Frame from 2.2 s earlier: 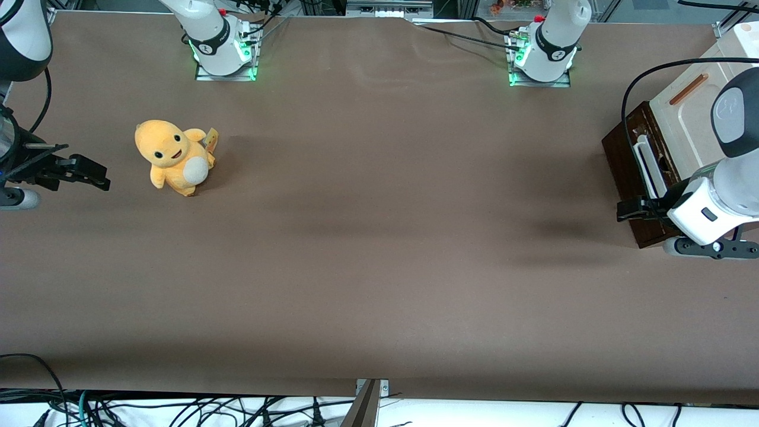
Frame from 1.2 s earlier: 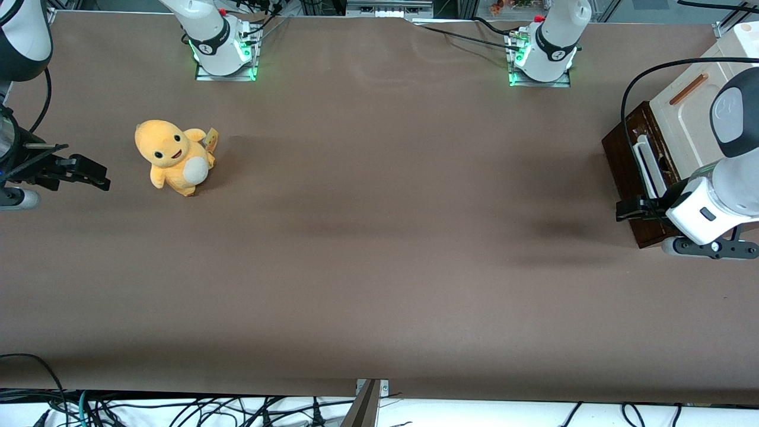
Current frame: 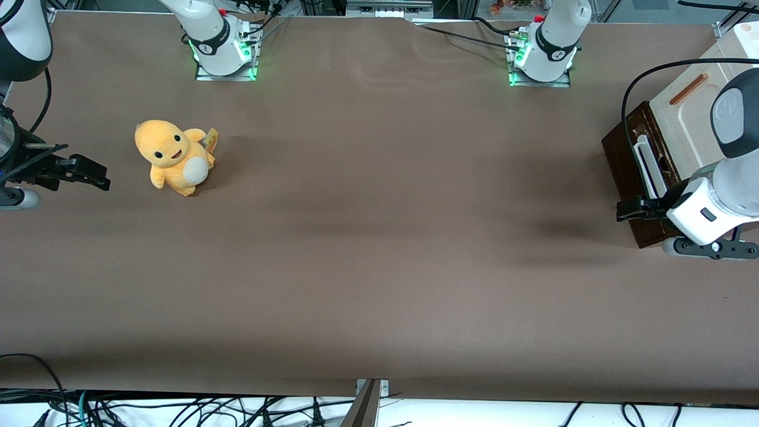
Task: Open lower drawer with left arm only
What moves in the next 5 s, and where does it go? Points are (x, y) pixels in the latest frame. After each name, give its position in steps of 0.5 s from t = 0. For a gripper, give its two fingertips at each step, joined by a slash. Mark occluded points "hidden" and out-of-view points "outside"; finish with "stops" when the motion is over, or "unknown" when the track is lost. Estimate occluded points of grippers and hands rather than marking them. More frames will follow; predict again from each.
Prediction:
gripper: (619, 217)/(664, 220) (619, 218)/(664, 221) (619, 218)/(663, 221) (618, 218)/(663, 221) (617, 218)/(662, 221) (617, 215)/(661, 218) (611, 209)/(657, 208) (614, 210)/(662, 206) (605, 212)/(653, 207) (606, 210)/(651, 202) (608, 206)/(648, 194)

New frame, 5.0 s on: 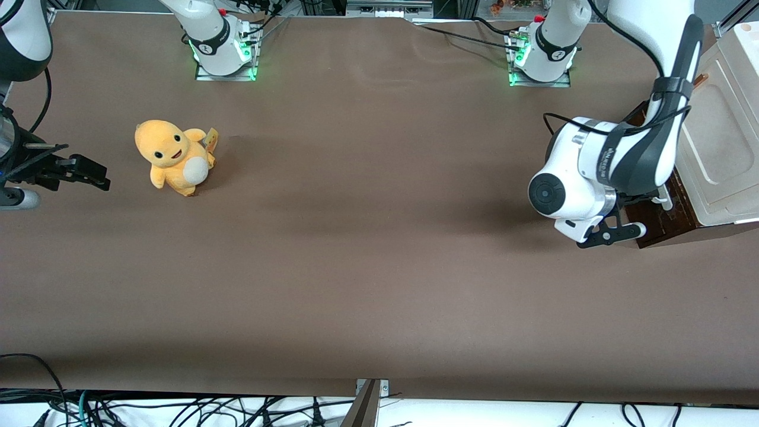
gripper: (608, 207)/(648, 195) (609, 201)/(645, 188) (613, 197)/(645, 183) (613, 189)/(643, 176) (616, 187)/(644, 174) (619, 182)/(645, 170) (626, 182)/(652, 170) (633, 183)/(658, 170) (639, 184)/(664, 171) (642, 183)/(663, 172) (647, 183)/(661, 175)

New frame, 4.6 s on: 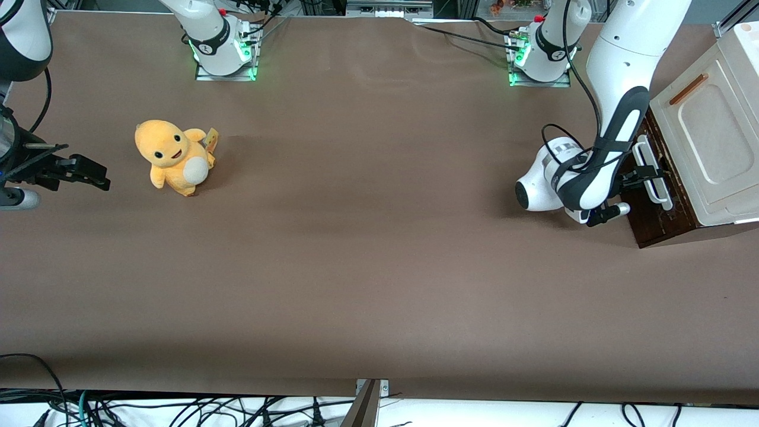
dark wooden drawer with white handle: (681, 171) (681, 171) (681, 171) (681, 171) (681, 171) (681, 171) (678, 171) (674, 171) (669, 171) (665, 172) (661, 172)
gripper: (643, 183)/(663, 172) (647, 183)/(661, 175) (648, 185)/(659, 179) (646, 186)/(655, 180) (648, 185)/(653, 182) (648, 185)/(653, 182) (647, 185)/(652, 182) (642, 185)/(647, 182) (637, 185)/(641, 182) (629, 186)/(634, 183) (627, 186)/(632, 183)

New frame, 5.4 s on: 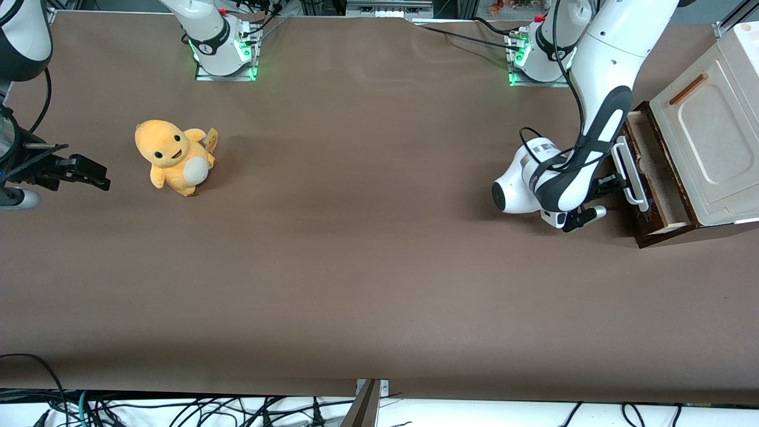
gripper: (625, 186)/(630, 183) (624, 186)/(629, 183) (623, 186)/(628, 183) (621, 186)/(626, 183) (619, 186)/(624, 183) (617, 186)/(622, 183) (611, 185)/(617, 182) (597, 185)/(613, 175) (581, 185)/(600, 174) (554, 191)/(584, 174) (547, 199)/(581, 183)

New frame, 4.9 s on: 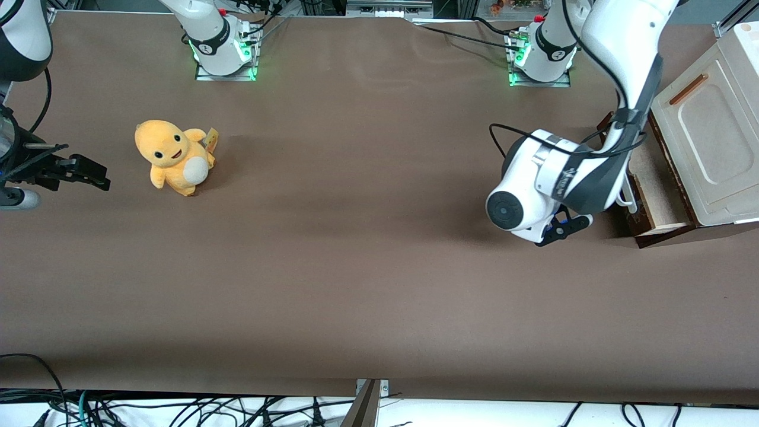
gripper: (548, 198)/(581, 181) (556, 203)/(596, 189) (584, 206)/(629, 198) (603, 207)/(648, 205) (602, 223)/(644, 220) (605, 241)/(647, 240) (612, 241)/(656, 244) (615, 241)/(660, 244) stops

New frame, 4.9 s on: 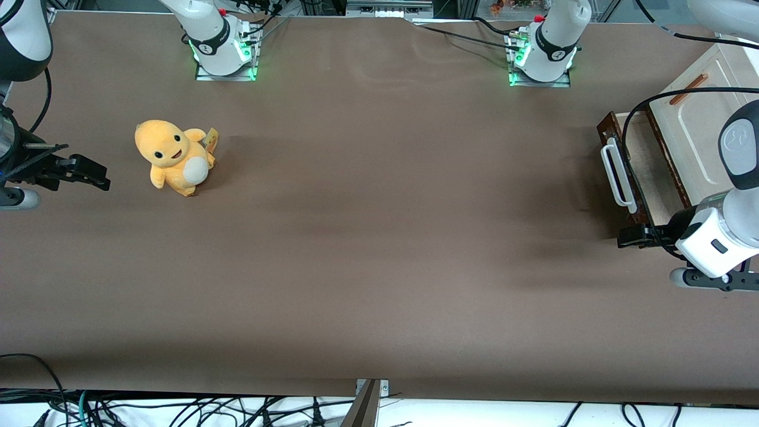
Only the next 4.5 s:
gripper: (620, 243)/(665, 246) (618, 243)/(662, 246) (615, 243)/(660, 246) (615, 243)/(659, 246) (619, 243)/(664, 246) (625, 244)/(670, 246) (619, 243)/(664, 246) (603, 241)/(646, 245) (607, 241)/(653, 245) (614, 241)/(661, 245)

